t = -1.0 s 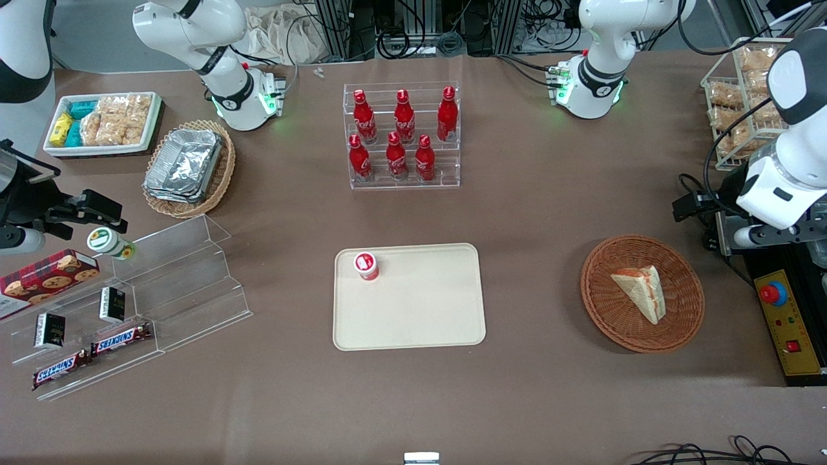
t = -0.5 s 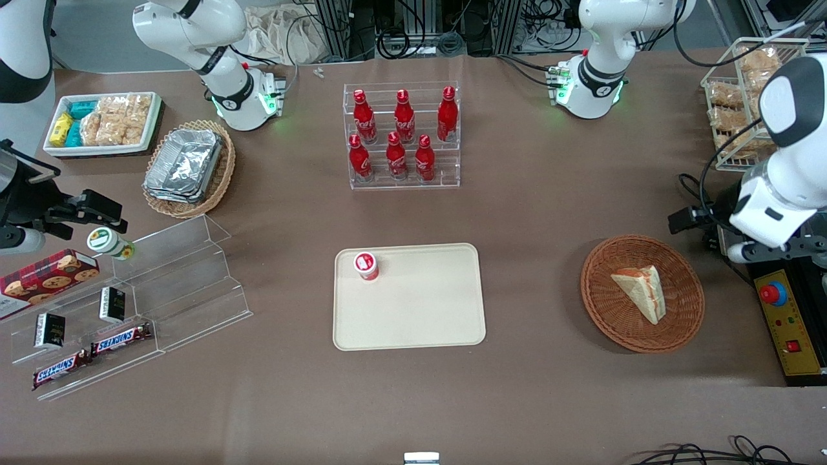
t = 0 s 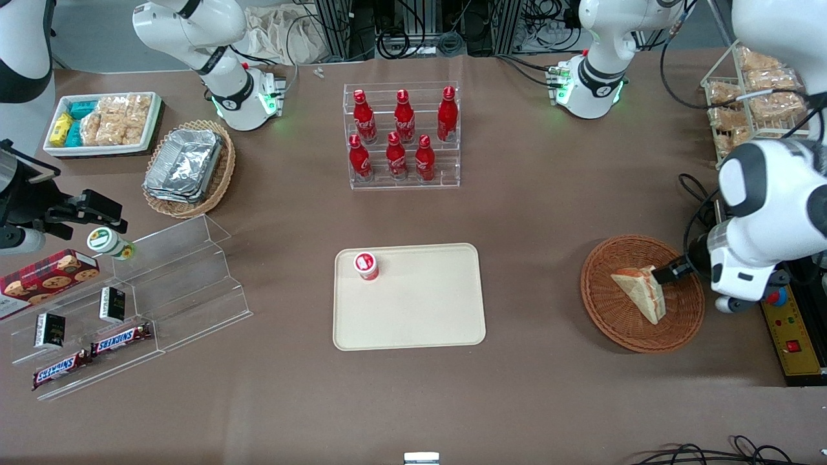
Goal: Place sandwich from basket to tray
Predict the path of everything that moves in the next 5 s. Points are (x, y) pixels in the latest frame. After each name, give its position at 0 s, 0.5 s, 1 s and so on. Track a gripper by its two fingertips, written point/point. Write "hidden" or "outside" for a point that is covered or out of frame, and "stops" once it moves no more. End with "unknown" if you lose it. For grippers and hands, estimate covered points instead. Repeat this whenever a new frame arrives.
wrapped triangular sandwich: (642, 291) (642, 291) (642, 291) (642, 291) (642, 291) (656, 286) (656, 280) (571, 267) (492, 281) (471, 295) (461, 299)
gripper: (657, 277)/(690, 258) (645, 294)/(672, 271) (638, 298)/(661, 274) (634, 294)/(655, 271) (635, 290)/(644, 280) (651, 283)/(659, 277) (668, 270)/(677, 267) (564, 254)/(574, 252) (489, 274)/(497, 272) (467, 290)/(475, 288) (457, 291)/(464, 289)

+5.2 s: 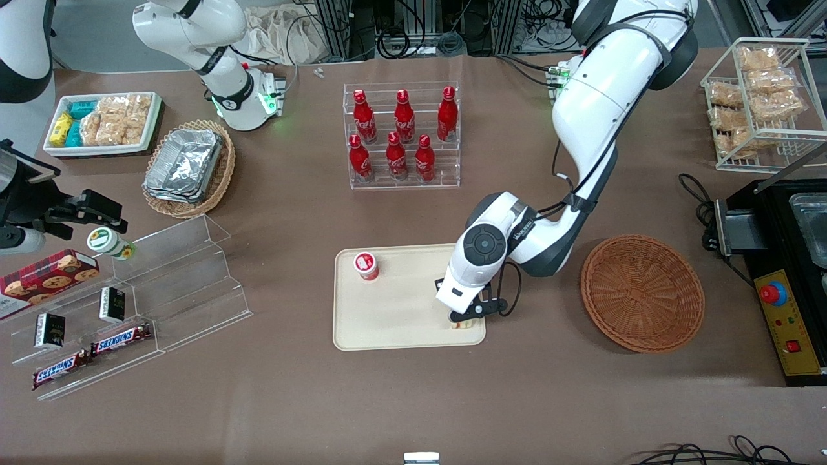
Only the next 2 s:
gripper: (457, 291)/(463, 289) (448, 292)/(471, 286) (446, 294)/(481, 285) (491, 274)/(531, 261) (591, 249)/(638, 242)

